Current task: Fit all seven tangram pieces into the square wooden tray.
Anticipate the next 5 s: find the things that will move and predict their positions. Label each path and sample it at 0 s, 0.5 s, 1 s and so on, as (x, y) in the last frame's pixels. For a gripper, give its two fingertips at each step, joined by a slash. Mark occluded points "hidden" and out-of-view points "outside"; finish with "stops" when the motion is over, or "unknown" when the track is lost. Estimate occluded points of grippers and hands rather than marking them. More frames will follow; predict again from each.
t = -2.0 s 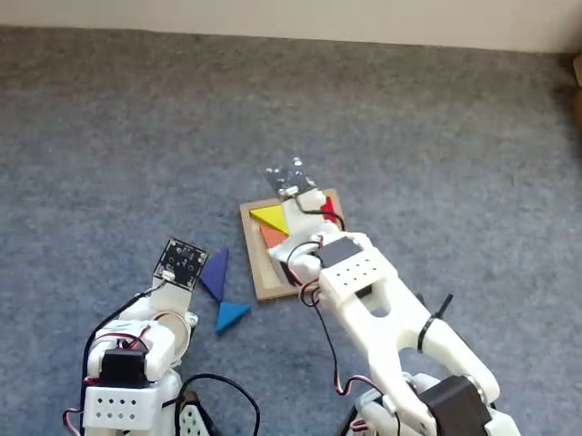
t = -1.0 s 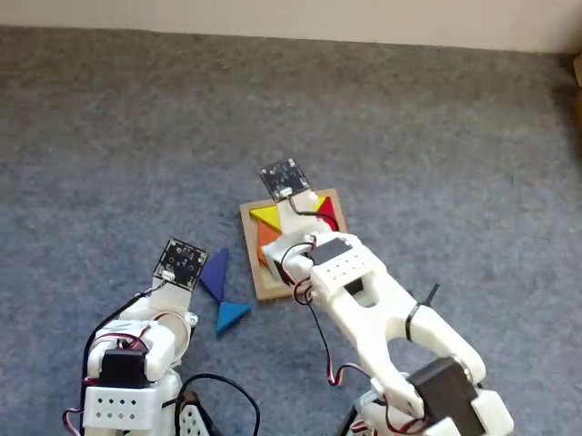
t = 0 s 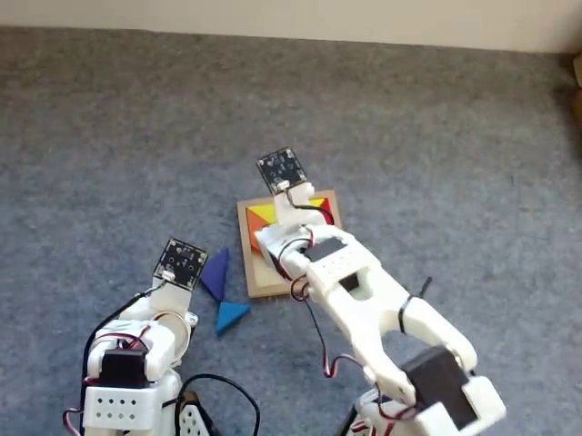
left gripper: (156, 332)/(162, 334) (156, 332)/(162, 334) (156, 332)/(162, 334) (156, 332)/(162, 334) (156, 332)/(162, 334) (156, 332)/(162, 334) (156, 332)/(162, 334) (156, 332)/(162, 334) (141, 317)/(148, 319) (127, 302)/(134, 304) (119, 275)/(126, 278)
right gripper: (269, 239)/(276, 236) (289, 233)/(295, 231) (308, 226)/(314, 225) (335, 203)/(341, 203) (382, 201)/(387, 201) (385, 264)/(392, 263) (398, 322)/(406, 322) stops

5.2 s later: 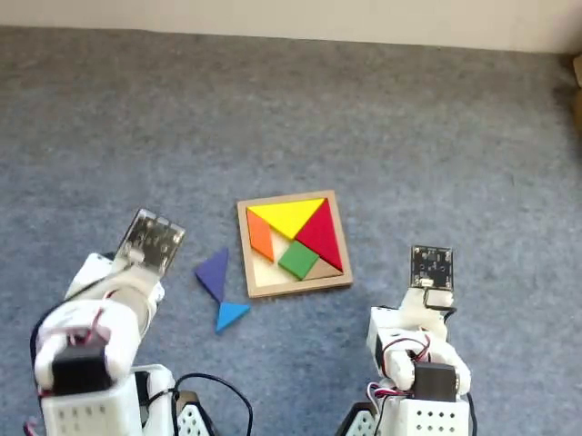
purple triangle: (214, 273) (214, 273) (214, 273) (213, 274) (213, 274) (213, 276) (211, 270) (232, 263) (270, 260) (285, 260) (287, 264)
left gripper: (117, 262)/(125, 264) (163, 285)/(176, 291) (192, 276)/(230, 287) (196, 271)/(230, 280) (199, 266)/(229, 272) (200, 267)/(225, 275) (198, 261)/(222, 270) (219, 256)/(243, 257) (257, 255)/(279, 247) (272, 257)/(294, 246) (275, 259)/(295, 249)

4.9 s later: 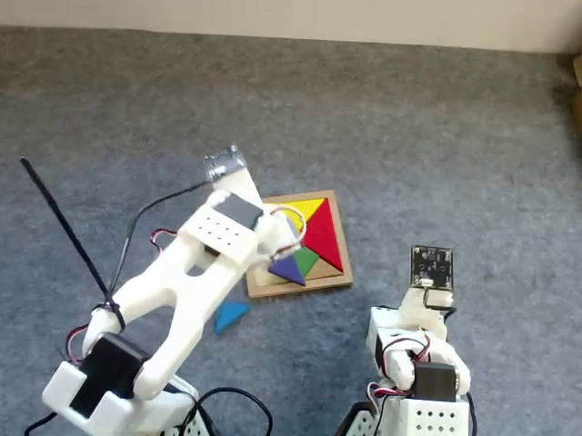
purple triangle: (288, 263) (282, 266) (275, 268) (270, 270) stops
small blue triangle: (230, 314) (230, 314) (230, 314) (230, 314) (230, 314) (230, 314) (230, 315) (230, 316) hidden hidden (260, 271)
left gripper: (275, 259)/(296, 249) (275, 260)/(295, 250) (275, 260)/(294, 251) (271, 259)/(291, 251) (244, 262)/(263, 263) (216, 288)/(232, 303) (220, 310)/(238, 333) (223, 305)/(241, 332) (225, 303)/(240, 325) (228, 301)/(239, 319) (244, 277)/(255, 292)

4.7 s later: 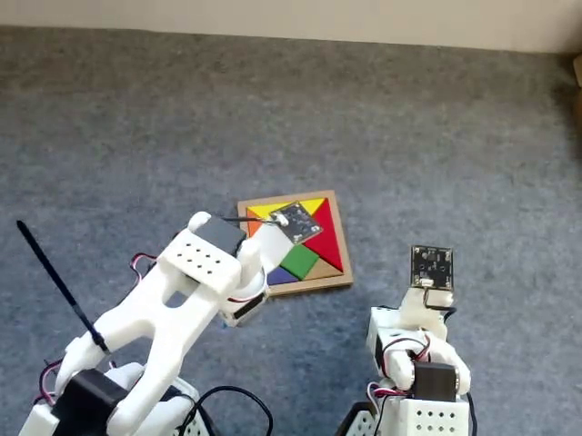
small blue triangle: hidden (260, 271) (286, 268) (287, 270) hidden (288, 257) (287, 251) (287, 250) (284, 242) (279, 231) (279, 229)
left gripper: (229, 301)/(239, 317) (255, 261)/(266, 276) (277, 257)/(288, 271) (278, 262)/(285, 277) (274, 267)/(282, 292) (270, 256)/(277, 267) (269, 245)/(276, 252) (271, 243)/(278, 250) (271, 235)/(277, 241) (269, 221)/(275, 227) (271, 211)/(277, 216)

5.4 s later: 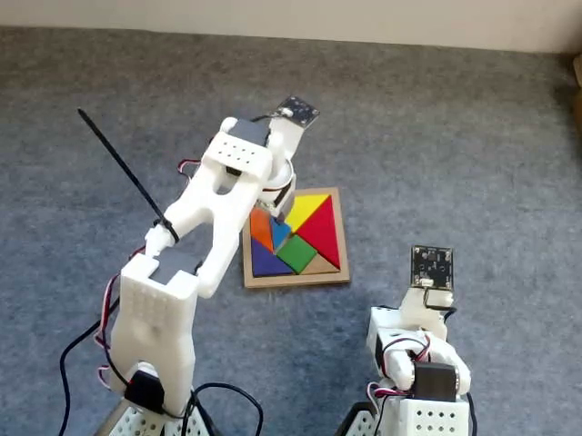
left gripper: (274, 218)/(280, 223) (258, 216)/(264, 220) (242, 213)/(249, 217) (226, 211)/(233, 213) (215, 198)/(222, 199) (205, 186)/(212, 185) (197, 177)/(203, 176) (192, 175)/(197, 174) (175, 175)/(180, 175) (153, 202)/(159, 202) (151, 254)/(158, 254)

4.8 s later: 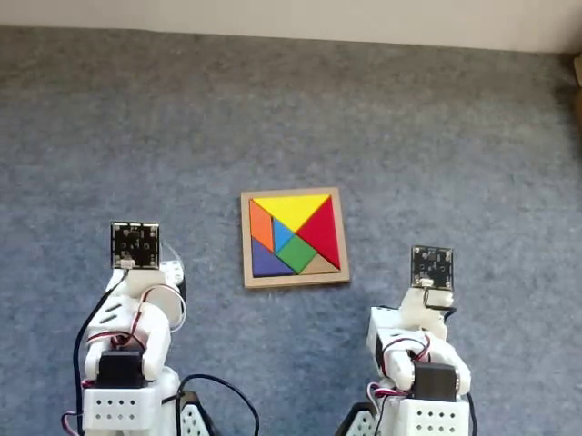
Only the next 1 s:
left gripper: (151, 239)/(158, 239) (151, 277)/(158, 277) (151, 315)/(158, 316)

